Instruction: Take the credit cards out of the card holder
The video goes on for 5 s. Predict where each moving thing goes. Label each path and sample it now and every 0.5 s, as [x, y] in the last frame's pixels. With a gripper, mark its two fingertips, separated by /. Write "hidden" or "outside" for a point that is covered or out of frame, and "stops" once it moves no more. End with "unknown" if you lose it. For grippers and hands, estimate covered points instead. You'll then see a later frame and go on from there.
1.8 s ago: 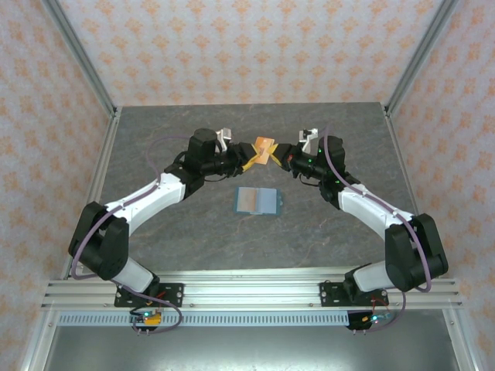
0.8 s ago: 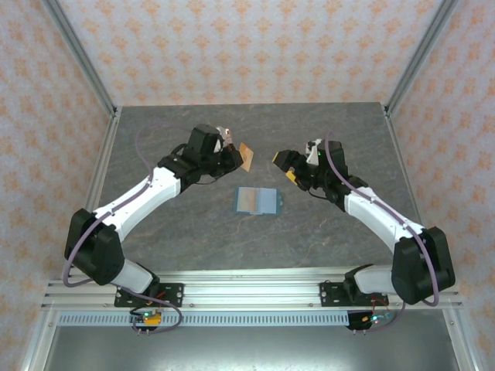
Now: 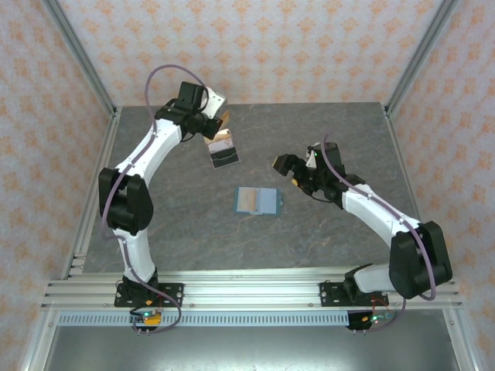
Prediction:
orange credit card: [219, 124] [217, 126] [217, 131] [218, 135] stops
robot's left gripper: [217, 125]/[217, 125] [216, 127]/[216, 127] [212, 130]/[212, 130] [214, 133]/[214, 133] [210, 129]/[214, 136] [205, 125]/[215, 132] [190, 156]/[207, 156] [184, 169]/[208, 164] [193, 182]/[214, 175] [227, 198]/[237, 194] [239, 202]/[246, 199]
robot's right gripper: [276, 166]/[293, 180] [274, 165]/[291, 179] [268, 163]/[285, 178] [266, 162]/[284, 177] [266, 163]/[284, 178] [257, 178]/[276, 185] [247, 198]/[261, 200] [252, 198]/[265, 199] [257, 200]/[267, 200] stops

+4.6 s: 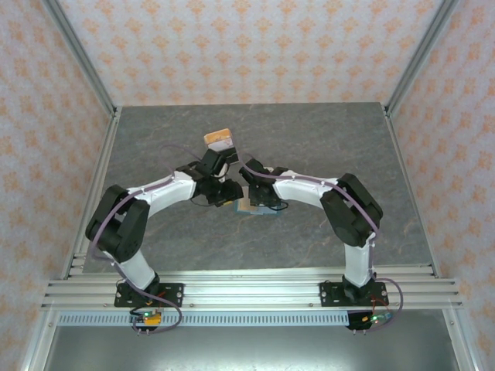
robot's left gripper: [232, 200]/[241, 197] [241, 202]/[247, 199] [244, 202]/[249, 200] [237, 201]/[243, 198] [235, 202]/[241, 200] [238, 204]/[243, 201] [241, 205]/[245, 203] [244, 205]/[248, 203] [257, 203]/[262, 200] [264, 207]/[272, 203] [241, 188]/[246, 185]
robot's right gripper: [257, 200]/[267, 200] [258, 200]/[266, 200] [259, 201]/[266, 201] [257, 197]/[268, 198] [255, 198]/[264, 199] [257, 199]/[264, 199] [257, 198]/[264, 199] [258, 197]/[264, 198] [265, 185]/[277, 188] [275, 181]/[287, 185] [265, 186]/[273, 189]

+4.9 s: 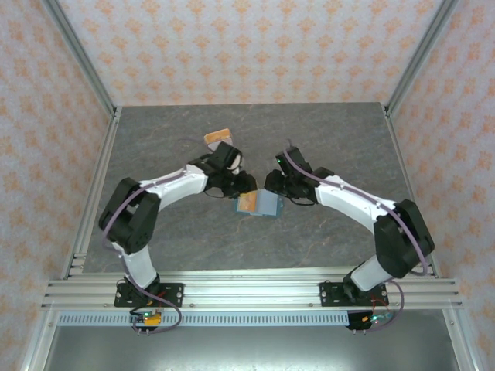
robot's left gripper: [250, 193]/[256, 190] [235, 194]/[239, 192] [239, 194]/[242, 193] [240, 195]/[241, 194] [241, 195]/[241, 194] [241, 194]/[241, 194] [241, 194]/[241, 194] [240, 195]/[241, 195] [238, 196]/[239, 195] [242, 196]/[243, 196] [241, 199]/[242, 198]
robot's right gripper: [269, 184]/[278, 186] [259, 194]/[264, 196] [255, 195]/[259, 197] [255, 197]/[258, 198] [255, 198]/[258, 199] [253, 197]/[257, 199] [255, 197]/[257, 198] stops

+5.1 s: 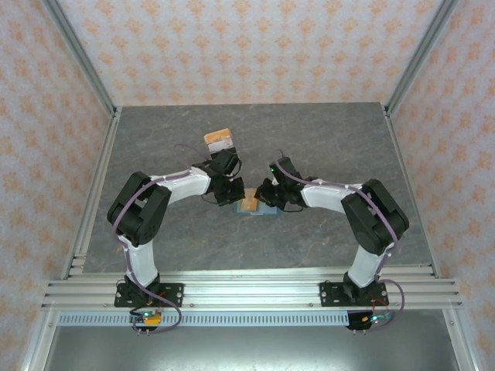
orange credit card: [250, 199] [248, 199] [259, 193] [260, 173] [259, 158] [259, 154] [250, 163] [234, 137] [226, 134] [219, 131] [219, 131]
robot's left gripper: [241, 199]/[242, 198] [241, 199]/[241, 198] [239, 197]/[243, 195] [239, 176]/[251, 166] [252, 163]/[256, 156] [253, 161]/[254, 159] [246, 166]/[246, 166] [228, 142]/[229, 142] [216, 132]/[216, 133] stops
robot's right gripper: [257, 197]/[259, 198] [253, 195]/[255, 196] [264, 190]/[264, 190] [269, 169]/[269, 169] [264, 157]/[264, 157] [266, 153]/[266, 153] [269, 157]/[278, 169] [274, 165]/[291, 180] [274, 166]/[292, 180] [270, 162]/[288, 177] [267, 159]/[285, 175]

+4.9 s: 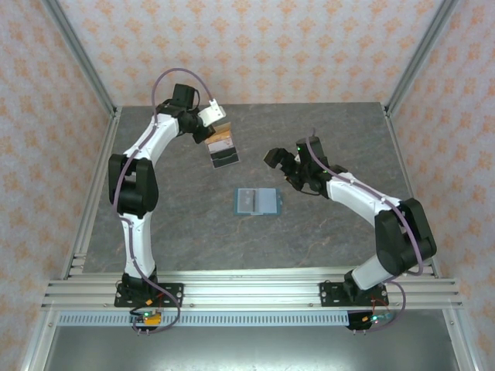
robot's left gripper: [213, 131]/[213, 131] [215, 134]/[215, 134] [212, 134]/[212, 134] [211, 131]/[213, 136] [206, 124]/[212, 130] [199, 147]/[211, 149] [194, 172]/[207, 170] [198, 184]/[211, 180] [232, 195]/[238, 193] [243, 203]/[246, 202] [244, 208]/[247, 207]
robot's right gripper: [268, 160]/[285, 176] [266, 159]/[283, 175] [265, 160]/[282, 176] [264, 160]/[281, 176] [261, 164]/[279, 177] [249, 190]/[264, 193] [251, 199]/[262, 200] [257, 201]/[265, 201] stops

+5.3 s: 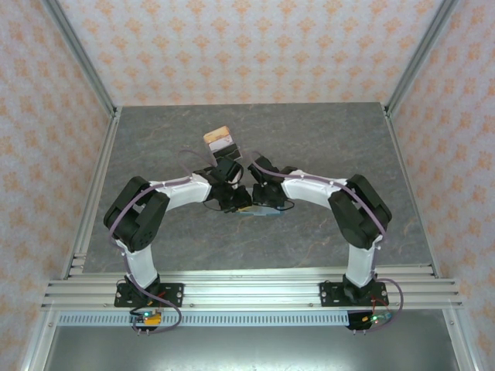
robot's left gripper: [247, 207]/[250, 206] [257, 203]/[264, 200] [267, 202]/[277, 199] [256, 195]/[267, 192] [239, 191]/[246, 189] [242, 198]/[245, 198] stops
robot's right gripper: [259, 201]/[266, 202] [268, 188]/[279, 191] [279, 182]/[290, 187] [276, 183]/[285, 187] [262, 194]/[266, 196] [257, 196]/[260, 197] stops

